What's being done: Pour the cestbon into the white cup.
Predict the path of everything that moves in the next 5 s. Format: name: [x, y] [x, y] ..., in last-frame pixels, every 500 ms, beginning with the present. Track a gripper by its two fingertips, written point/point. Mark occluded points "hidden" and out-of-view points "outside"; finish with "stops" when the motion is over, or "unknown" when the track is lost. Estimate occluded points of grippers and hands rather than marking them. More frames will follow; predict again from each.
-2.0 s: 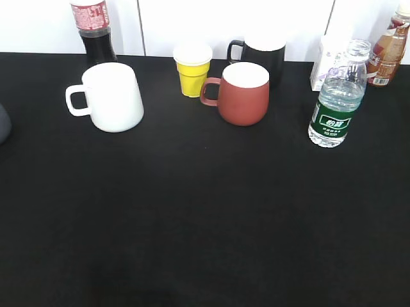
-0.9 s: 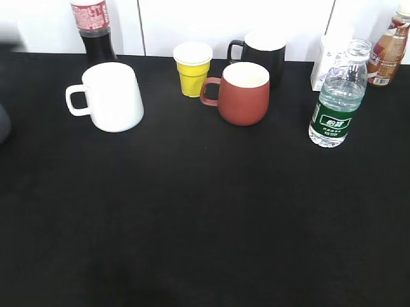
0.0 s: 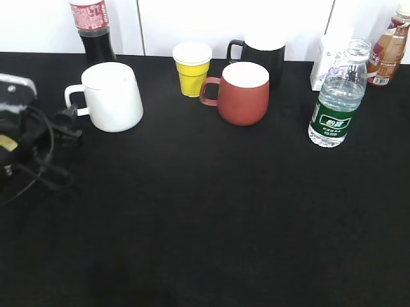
white mug: [109, 97] [110, 97] [133, 97] [159, 100] [160, 106] [160, 108] [161, 110] [165, 117] [223, 127] [288, 97] [287, 103]
green-label Cestbon water bottle: [338, 98] [338, 98] [338, 98] [338, 98] [338, 98] [338, 98] [338, 98] [338, 93] [356, 13] [362, 8] [364, 8]
robot's left gripper: [38, 107]/[70, 111] [58, 88]/[84, 93] [103, 75]/[106, 76] [141, 61]/[144, 63] [144, 65]/[147, 67] [146, 68]/[148, 70] [146, 68]/[148, 71] [150, 74]/[152, 76] [211, 76]/[214, 79] [264, 51]/[268, 54] [262, 60]/[266, 62]
robot's right gripper: outside outside outside outside outside [345, 133]/[389, 129] [311, 108]/[347, 104] [309, 104]/[336, 101] [313, 33]/[344, 0] [320, 7]/outside [326, 3]/outside

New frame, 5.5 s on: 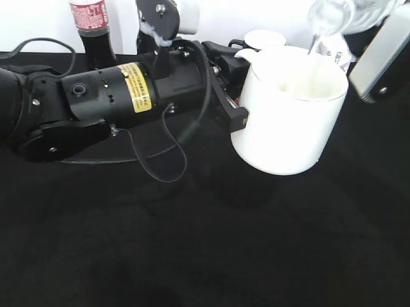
white mug: [286, 108] [286, 109] [286, 110] [286, 112] [273, 106] [200, 58] [109, 36] [124, 83] [136, 95] stops
green-label Cestbon water bottle: [365, 8] [366, 7] [367, 6] [368, 6] [370, 9] [377, 30] [374, 50] [372, 49] [372, 49] [349, 81] [343, 89]
robot's left gripper: [262, 59]/[266, 62] [262, 59]/[266, 62] [262, 61]/[265, 63] [261, 61]/[265, 64] [261, 62]/[265, 64] [227, 25]/[230, 26] [61, 4]/[65, 5] [99, 77]/[102, 77] [102, 82]/[115, 84] [58, 55]/[75, 59] [49, 114]/[67, 115]
robot's right gripper: outside [332, 2]/outside [333, 2]/outside [338, 1]/outside [338, 0]/outside [335, 12]/outside [339, 59]/[370, 50] [339, 53]/[370, 45] [339, 52]/[371, 44] [320, 95]/[347, 93] [340, 117]/[378, 119]

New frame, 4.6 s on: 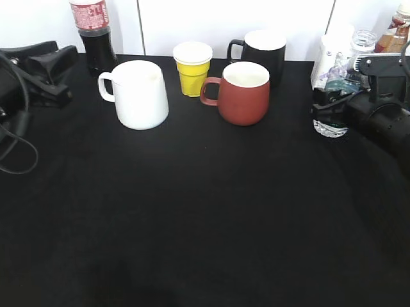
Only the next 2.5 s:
robot's left gripper: [53, 50]/[71, 53] [44, 117]/[64, 118] outside outside stops
robot's right gripper: [319, 96]/[348, 95] [355, 117]/[395, 118] outside outside stops

